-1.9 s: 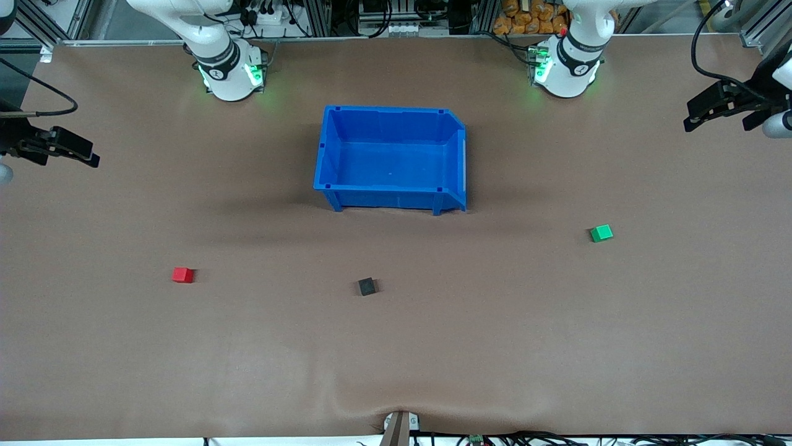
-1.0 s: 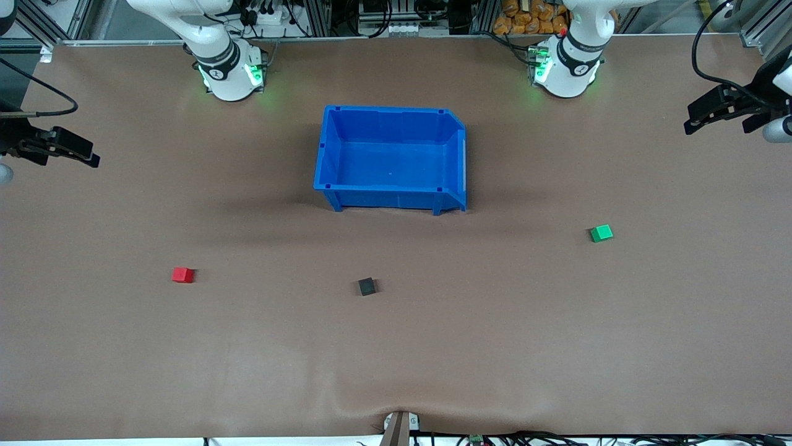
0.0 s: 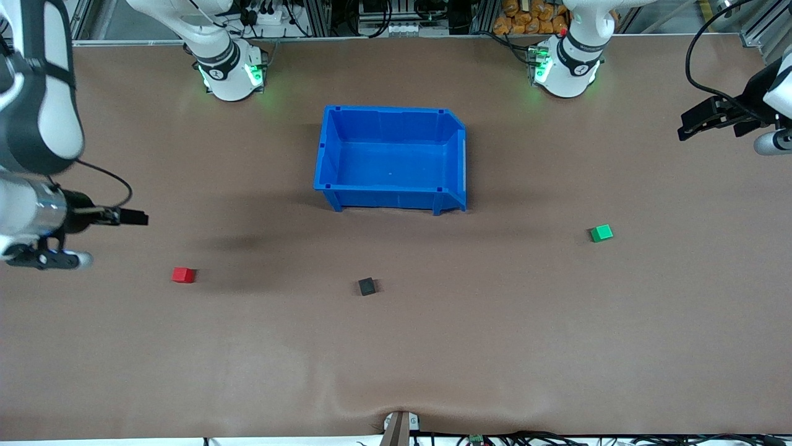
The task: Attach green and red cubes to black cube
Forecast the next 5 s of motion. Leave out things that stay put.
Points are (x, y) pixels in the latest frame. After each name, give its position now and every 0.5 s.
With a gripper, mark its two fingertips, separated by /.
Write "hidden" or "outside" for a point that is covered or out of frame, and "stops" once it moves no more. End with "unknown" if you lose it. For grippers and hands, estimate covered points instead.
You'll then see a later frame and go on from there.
red cube: (183, 275) (183, 275) (183, 275) (183, 275) (183, 275) (183, 275) (183, 274) (183, 273) (177, 287) (203, 295) hidden
robot's left gripper: (685, 139)/(738, 134) (677, 142)/(728, 136) (659, 160)/(705, 155) (641, 173)/(683, 167) (622, 184)/(660, 178) (616, 197)/(651, 190) (614, 209)/(647, 201) (605, 222)/(636, 214) (601, 233)/(631, 226) (596, 241)/(623, 234) (595, 240)/(618, 234)
robot's right gripper: (105, 216)/(145, 218) (129, 238)/(165, 241) (151, 267)/(184, 270) (162, 272)/(193, 274) (165, 273)/(196, 274) (164, 273)/(195, 274) (177, 272)/(190, 272) (181, 270)/(194, 269) (168, 290)/(181, 282) (192, 302)/(201, 289) (282, 290)/(286, 276)

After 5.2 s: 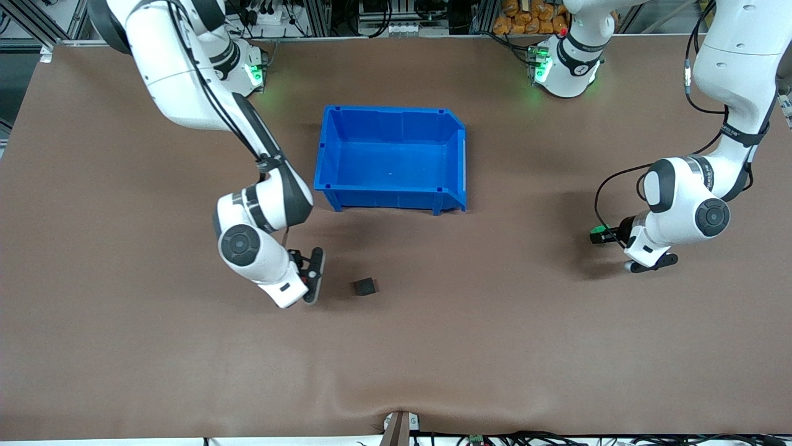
green cube: (601, 233) (601, 233) (601, 233) (585, 237) (569, 242) (549, 256) (529, 270) (504, 282) (465, 287) (430, 290) (410, 294)
robot's left gripper: (595, 240)/(616, 235) (598, 240)/(614, 236) (600, 241)/(612, 237) (590, 245)/(600, 238) (569, 249)/(577, 240) (549, 261)/(555, 250) (526, 276)/(531, 263) (510, 291)/(514, 277) (467, 293)/(471, 278) (430, 300)/(434, 286) (413, 303)/(415, 289)
robot's right gripper: (300, 293)/(303, 279) (330, 294)/(332, 280) (348, 295)/(349, 281) (351, 297)/(353, 280) (349, 296)/(356, 264) (308, 307)/(323, 274) (212, 320)/(239, 288) (157, 275)/(193, 250) (79, 211)/(123, 194) (41, 178)/(86, 171) (52, 154)/(99, 155)

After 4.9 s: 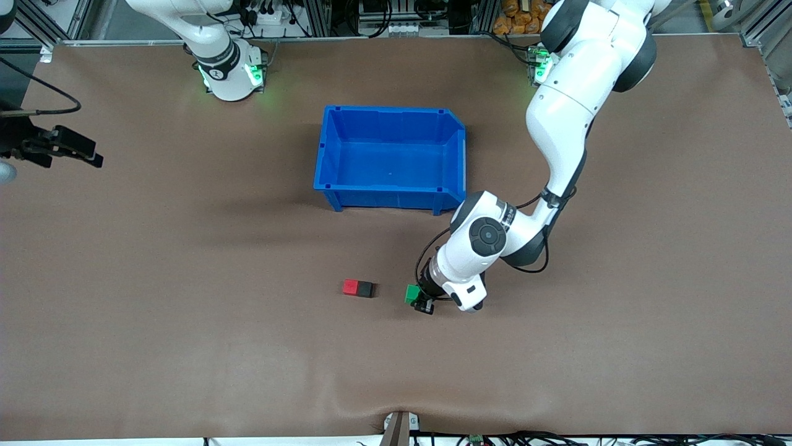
green cube: (413, 295) (403, 293) (394, 291) (387, 291) (383, 291) (381, 291) (380, 291) stops
robot's left gripper: (417, 302)/(419, 289) (403, 301)/(406, 288) (396, 299)/(399, 286) (390, 300)/(393, 287) (384, 296)/(386, 284) (383, 297)/(385, 285) (382, 300)/(384, 287) (381, 299)/(383, 287) (380, 299)/(383, 287) (379, 301)/(382, 285) (375, 306)/(382, 277)
robot's right gripper: (53, 162)/(99, 162) (43, 145)/(90, 148) stops

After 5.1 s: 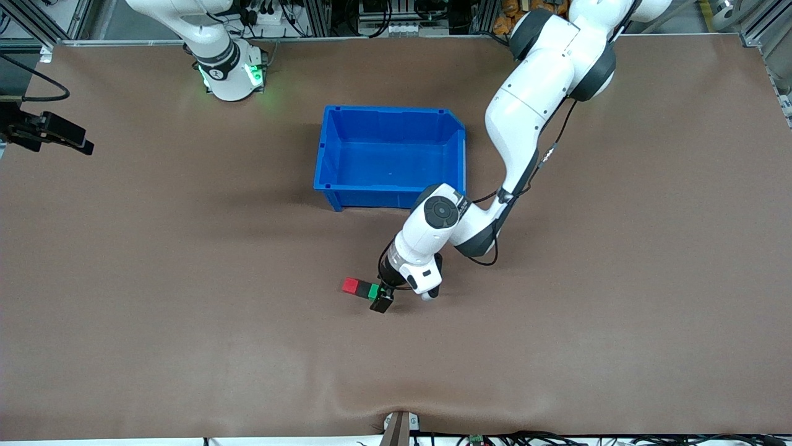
robot's left gripper: (375, 307)/(382, 278) (371, 307)/(378, 277) (398, 325)/(408, 294) (468, 324)/(486, 289) (567, 282)/(591, 246) (637, 242)/(676, 217) (660, 160)/(710, 147) (663, 134)/(717, 129) (666, 133)/(721, 131) (682, 135)/(737, 132) (681, 135)/(736, 131)

